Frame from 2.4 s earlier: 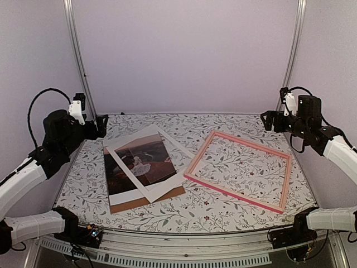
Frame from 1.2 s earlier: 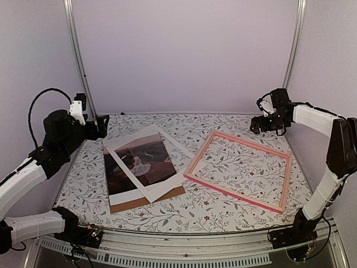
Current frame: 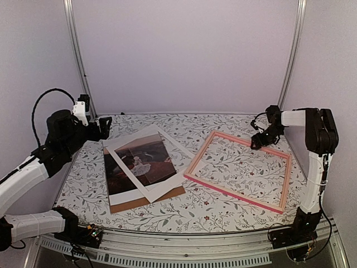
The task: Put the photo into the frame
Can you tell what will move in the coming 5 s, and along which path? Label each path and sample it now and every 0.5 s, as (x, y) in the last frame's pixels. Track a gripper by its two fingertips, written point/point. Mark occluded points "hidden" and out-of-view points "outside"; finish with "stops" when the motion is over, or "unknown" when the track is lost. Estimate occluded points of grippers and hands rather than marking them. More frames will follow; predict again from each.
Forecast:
pink wooden picture frame: (242, 167) (246, 163) (246, 158) stops
white mat border: (155, 159) (155, 159) (155, 159) (155, 159) (155, 159) (155, 159) (155, 159) (155, 159) (152, 159) (147, 159) (146, 159)
robot's left gripper: (91, 117)/(111, 119) (90, 117)/(111, 119) (98, 124)/(119, 126) (104, 127)/(125, 129) (109, 134)/(129, 135) (118, 147)/(138, 147) (124, 156)/(141, 154) (126, 156)/(143, 153) (126, 158)/(142, 154) (121, 158)/(136, 153) (119, 155)/(134, 149)
robot's right gripper: (252, 147)/(262, 144) (266, 148)/(273, 148) (274, 152)/(279, 153) (275, 157)/(281, 159) (263, 150)/(280, 153) (208, 126)/(226, 125) (180, 139)/(196, 136) (182, 144)/(198, 141) (185, 148)/(198, 147) (182, 156)/(192, 157) (180, 142)/(192, 144)

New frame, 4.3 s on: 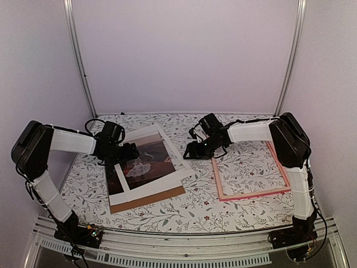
clear plastic sheet: (159, 152) (158, 152) (158, 152) (158, 152) (158, 152) (158, 152) (159, 149) (162, 143) (165, 135) (166, 129) (166, 128)
robot's left gripper: (123, 159)/(138, 154) (119, 157)/(134, 151) (121, 155)/(136, 149) (125, 155)/(138, 149) (125, 155)/(138, 148) (125, 155)/(138, 148) (123, 157)/(136, 150) (126, 150)/(138, 144) (133, 145)/(142, 137) (136, 143)/(142, 135) (138, 138)/(141, 131)
robot's right gripper: (184, 158)/(195, 158) (178, 137)/(190, 139) (182, 144)/(193, 147) (179, 145)/(189, 150) (183, 146)/(189, 152) (184, 148)/(187, 152) (186, 147)/(186, 147) (196, 133)/(196, 133) (196, 127)/(196, 127) (197, 117)/(197, 117) (198, 117)/(198, 117)

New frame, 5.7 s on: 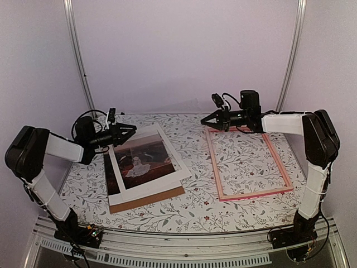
pink wooden picture frame: (245, 159) (245, 159) (245, 159) (245, 159) (244, 160) (241, 162) (234, 166) (226, 170) (220, 173) stops
clear plastic sheet: (167, 125) (162, 124) (156, 122) (149, 115) (143, 108) (140, 106) (138, 105) (137, 104) (138, 103) (146, 105) (169, 111)
robot's left gripper: (135, 131)/(136, 128) (136, 131)/(136, 130) (133, 124)/(133, 124) (126, 114)/(126, 114) (120, 109)/(120, 109) (117, 107)/(117, 107) (114, 107)/(115, 107) (114, 106)/(114, 106) (114, 104)/(114, 104) (120, 106)/(120, 106) (142, 111)/(142, 111)
robot's right gripper: (202, 123)/(202, 123) (202, 127)/(202, 127) (202, 129)/(204, 133) (212, 145)/(222, 150) (210, 173)/(224, 174) (203, 188)/(217, 187) (188, 196)/(202, 194) (178, 198)/(190, 195) (172, 201)/(187, 197) (193, 183)/(210, 179) (248, 150)/(264, 153)

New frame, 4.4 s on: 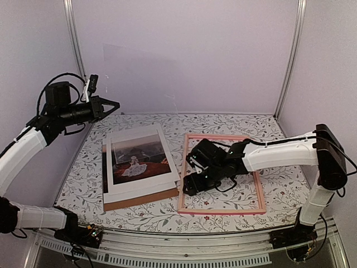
clear plastic sheet: (143, 104) (166, 110) (201, 126) (220, 151) (222, 165) (223, 168) (222, 164) (220, 158) (218, 156) (219, 154) (223, 155)
robot's left gripper: (119, 105)/(119, 105) (136, 110)/(136, 110) (178, 125)/(178, 125) (201, 147)/(201, 147) (200, 161)/(200, 161) (200, 161)/(200, 161) (200, 160)/(200, 160) (197, 155)/(197, 155) (195, 149)/(195, 149) (198, 144)/(198, 144) (207, 136)/(207, 136)
robot's right gripper: (185, 190)/(201, 185) (239, 155)/(255, 157) (271, 138)/(286, 143) (281, 132)/(295, 138) (277, 136)/(290, 142) (272, 142)/(284, 148) (254, 160)/(267, 165) (248, 169)/(259, 173) (245, 166)/(257, 171) (264, 144)/(277, 150) (272, 142)/(284, 149)

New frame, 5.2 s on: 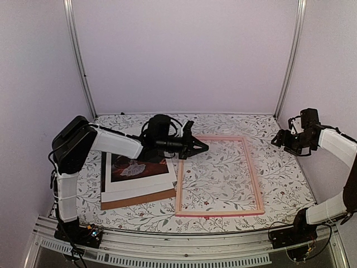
clear plastic sheet: (224, 155) (220, 168) (217, 171) stops
robot's left gripper: (208, 148)/(208, 148) (202, 162)/(202, 162) (197, 166)/(197, 166) (195, 167)/(195, 167) (194, 168)/(194, 168) stops
robot's right gripper: (272, 142)/(284, 149) (271, 143)/(283, 149) (269, 147)/(281, 154) (262, 150)/(274, 156) (255, 154)/(267, 159) (251, 157)/(267, 162) stops

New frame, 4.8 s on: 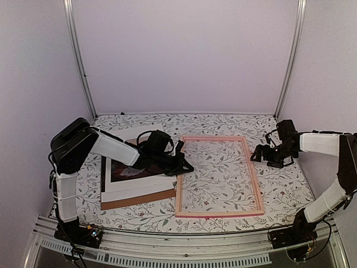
robot's right gripper: (251, 159)/(267, 164) (251, 159)/(267, 164) (251, 159)/(267, 164) (250, 160)/(267, 165) (250, 160)/(267, 165) (247, 163)/(264, 167) (245, 164)/(261, 168) (234, 158)/(251, 161) (210, 163)/(226, 165) (203, 168)/(219, 169) (203, 168)/(218, 169)

